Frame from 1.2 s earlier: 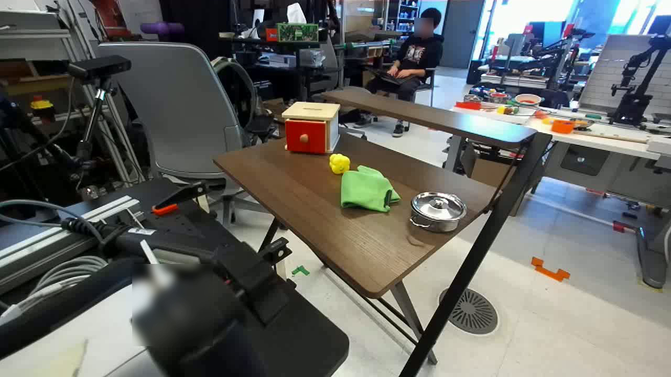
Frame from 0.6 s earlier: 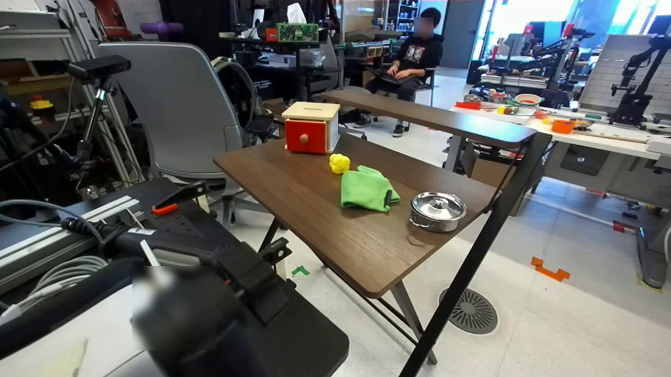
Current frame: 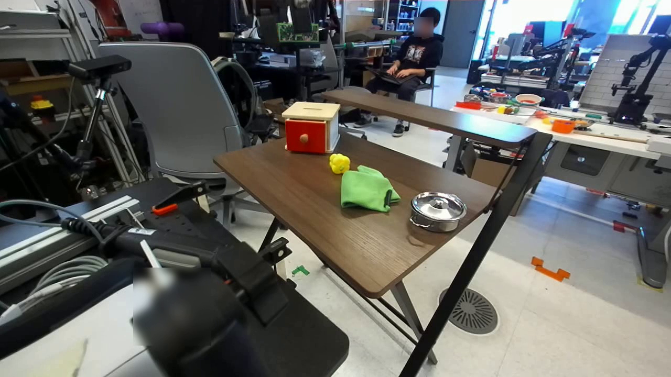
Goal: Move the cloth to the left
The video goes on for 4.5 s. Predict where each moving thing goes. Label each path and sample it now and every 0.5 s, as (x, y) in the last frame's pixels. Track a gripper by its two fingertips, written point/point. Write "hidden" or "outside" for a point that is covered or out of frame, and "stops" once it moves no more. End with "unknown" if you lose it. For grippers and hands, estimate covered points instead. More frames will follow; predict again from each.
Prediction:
green cloth: (368, 190) (368, 190) (368, 190) (368, 190) (368, 190) (366, 190) (359, 193) (337, 201) (325, 198) (310, 185)
gripper: (306, 33)/(276, 46) (368, 121)/(338, 115) (386, 160)/(361, 146) (381, 175)/(358, 160) (379, 192)/(357, 177) (376, 200)/(354, 185) (370, 201)/(347, 186) (346, 211)/(323, 195) (335, 208)/(311, 193) (320, 196)/(296, 184)

